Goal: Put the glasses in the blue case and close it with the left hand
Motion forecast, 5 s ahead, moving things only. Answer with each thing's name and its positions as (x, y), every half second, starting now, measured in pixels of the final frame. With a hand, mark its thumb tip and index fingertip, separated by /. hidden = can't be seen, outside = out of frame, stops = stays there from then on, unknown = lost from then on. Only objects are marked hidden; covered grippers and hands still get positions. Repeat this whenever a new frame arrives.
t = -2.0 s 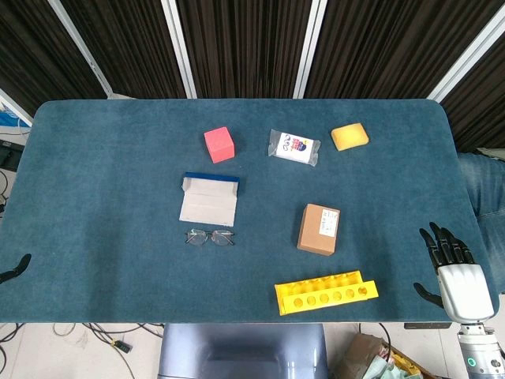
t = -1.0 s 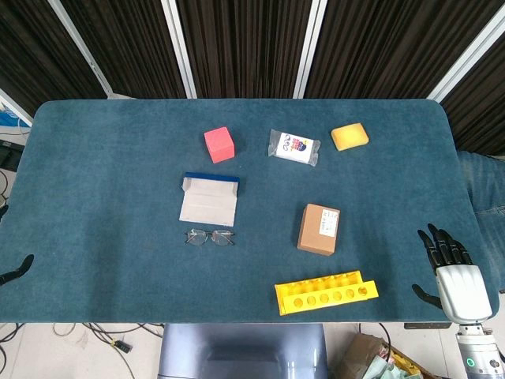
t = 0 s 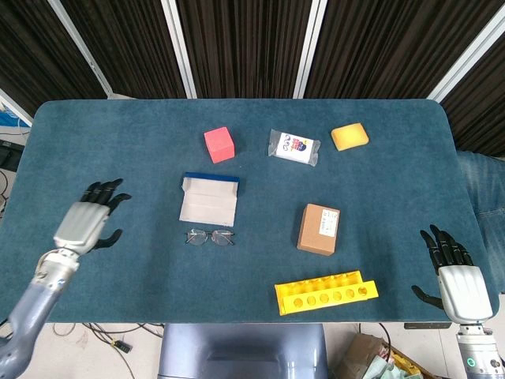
wire-frame glasses: (210, 237) (210, 237) (210, 237) (210, 237) (210, 237) (210, 237) (208, 236) (208, 234) (206, 233) (203, 231) (200, 223)
left robot hand: (121, 231)/(130, 197) (177, 229)/(186, 210) (195, 232)/(198, 222) (201, 238)/(204, 227) (207, 239)/(208, 232) (208, 238)/(209, 232) (208, 236)/(208, 231) (207, 234)/(208, 229) (205, 233)/(206, 228) (202, 231)/(203, 226) (199, 223)/(201, 217)

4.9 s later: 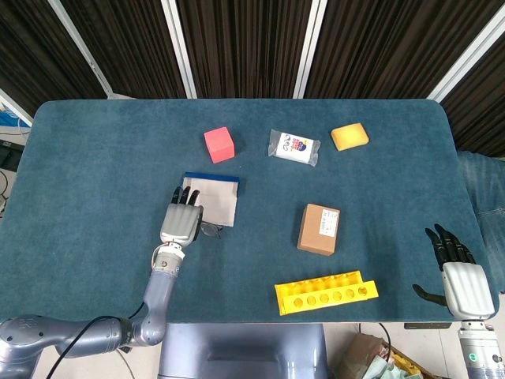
wire-frame glasses: (199, 226) (204, 211) (205, 205) (206, 199) (208, 194) (211, 190) stops
left robot hand: (198, 226)/(200, 220) (202, 212)/(205, 205) (203, 206)/(206, 199) (205, 200)/(207, 194) (206, 195)/(209, 189) (209, 192)/(211, 184) (209, 195)/(213, 177) (201, 203)/(204, 176) (194, 218)/(200, 188) (194, 220)/(200, 190) (202, 220)/(209, 190)

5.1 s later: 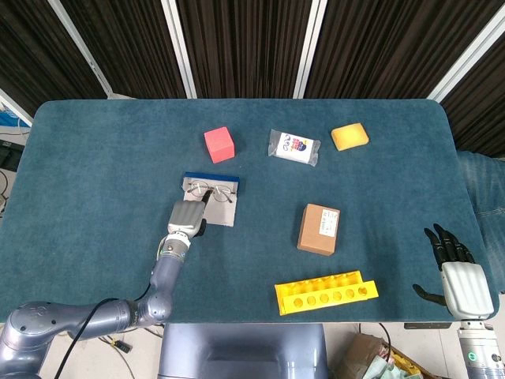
left robot hand: (204, 220)/(211, 190) (207, 219)/(212, 189) (204, 218)/(211, 189) (205, 215)/(211, 186) (205, 211)/(210, 183) (208, 212)/(212, 182) (209, 227)/(215, 192) (196, 238)/(205, 194) (196, 231)/(206, 192) (202, 228)/(212, 194) (204, 226)/(214, 191)

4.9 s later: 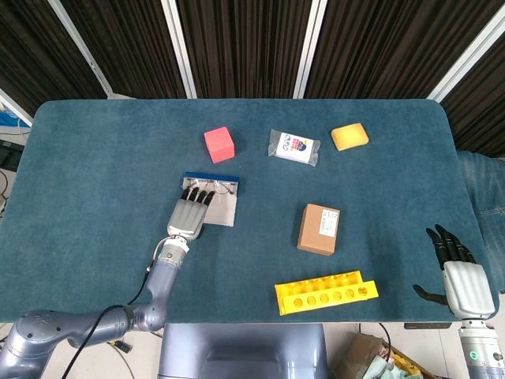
wire-frame glasses: (211, 186) (211, 186) (211, 184) (212, 180) (213, 179) (213, 178) (213, 178) (212, 178) (212, 182) (211, 187) (196, 199)
blue glasses case: (210, 199) (210, 198) (210, 196) (211, 189) (212, 185) (212, 184) (212, 183) (212, 184) (211, 186) (210, 190) (195, 200)
left robot hand: (204, 226)/(214, 192) (205, 224)/(214, 190) (205, 221)/(215, 188) (204, 214)/(215, 182) (206, 206)/(216, 181) (209, 204)/(217, 184) (206, 203)/(215, 185) (204, 202)/(212, 186) (203, 202)/(210, 186) (200, 204)/(207, 188) (180, 218)/(186, 195)

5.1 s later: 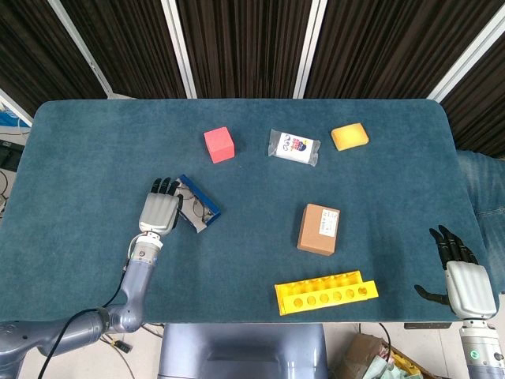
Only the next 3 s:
left robot hand: (175, 222)/(181, 197) (181, 217)/(188, 193) (188, 210)/(195, 187) (190, 208)/(198, 183) (192, 206)/(200, 170) (192, 202)/(199, 161) (156, 209)/(162, 167)

